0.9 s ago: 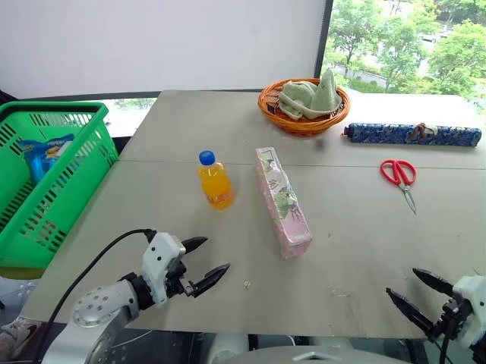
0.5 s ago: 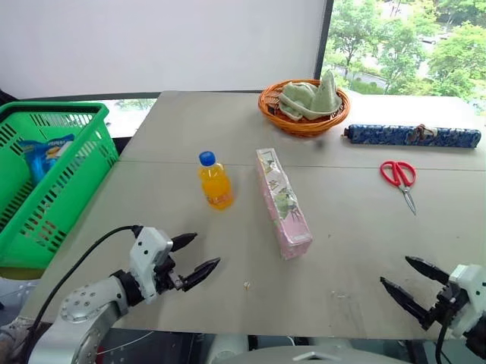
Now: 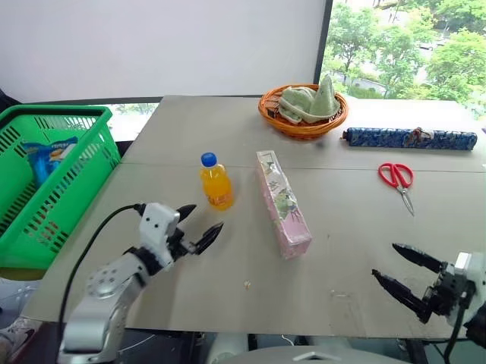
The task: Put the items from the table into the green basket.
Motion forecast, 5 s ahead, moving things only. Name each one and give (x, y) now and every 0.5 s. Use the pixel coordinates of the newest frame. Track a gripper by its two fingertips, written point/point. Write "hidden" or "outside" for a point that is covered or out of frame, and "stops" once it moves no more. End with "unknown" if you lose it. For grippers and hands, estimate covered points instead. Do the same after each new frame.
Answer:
orange drink bottle with blue cap: (216, 181) (218, 182) (215, 183) (213, 183) (142, 130) hidden hidden hidden hidden hidden hidden
long pink tissue pack: (283, 205) (283, 205) (283, 205) (280, 206) (278, 206) (283, 206) (287, 207) (287, 207) (273, 207) stops
left gripper: (197, 205)/(223, 222) (202, 190)/(230, 204) (204, 177)/(235, 186) (202, 173)/(233, 177) (133, 124)/(163, 127) (106, 116)/(144, 119) (80, 108)/(125, 110) (150, 115)/(186, 123) (236, 174)/(264, 183) (253, 194)/(279, 198) (259, 208)/(285, 211)
right gripper: (371, 270)/(392, 243) (363, 249)/(381, 216) (357, 237)/(374, 200) (353, 232)/(371, 196) (341, 211)/(358, 173) (334, 206)/(351, 169) (328, 201)/(344, 164) (345, 207)/(365, 176) (384, 221)/(410, 195) stops

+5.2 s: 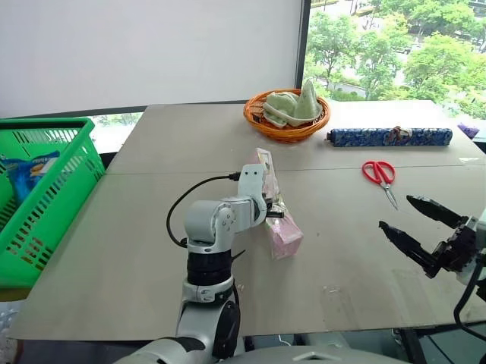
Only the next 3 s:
long pink tissue pack: (274, 206) (224, 143) (83, 114) (17, 130) (29, 161) (29, 179) (34, 183)
left gripper: (259, 212)/(284, 215) (213, 170)/(237, 174) (75, 147)/(104, 150) (8, 139)/(46, 142) (17, 128)/(65, 130) (157, 191)/(180, 199) (214, 230)/(233, 241)
right gripper: (379, 222)/(406, 196) (368, 229)/(390, 199) (341, 200)/(356, 166) (326, 194)/(338, 157) (325, 197)/(339, 160) (342, 222)/(364, 197) (354, 246)/(379, 228)

